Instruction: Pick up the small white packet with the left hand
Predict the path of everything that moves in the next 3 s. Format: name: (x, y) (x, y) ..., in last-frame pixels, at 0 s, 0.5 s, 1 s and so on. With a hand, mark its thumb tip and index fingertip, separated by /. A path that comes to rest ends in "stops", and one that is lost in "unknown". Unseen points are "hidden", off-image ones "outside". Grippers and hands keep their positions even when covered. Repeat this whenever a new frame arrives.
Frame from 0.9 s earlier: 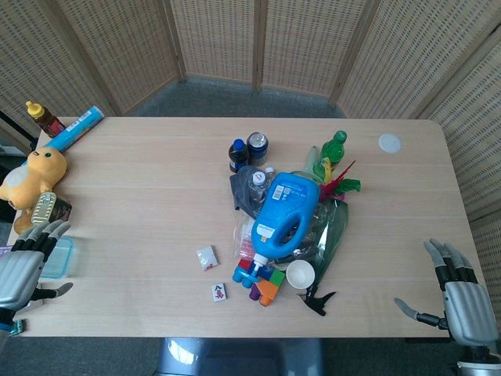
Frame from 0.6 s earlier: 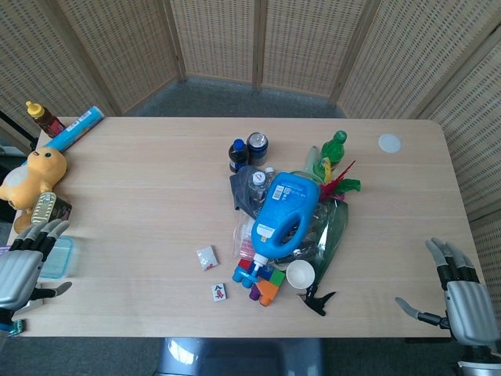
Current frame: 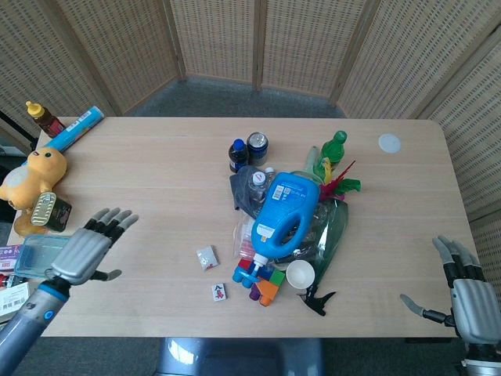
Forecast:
small white packet: (207, 258) (207, 258) (207, 258) (207, 258) (207, 258) (204, 262) (199, 251)
left robot hand: (121, 272)/(138, 217) (177, 271)/(213, 233) (189, 273)/(221, 240) (196, 273)/(223, 244) (195, 271)/(219, 245) (197, 269)/(213, 250) (194, 258)/(207, 241)

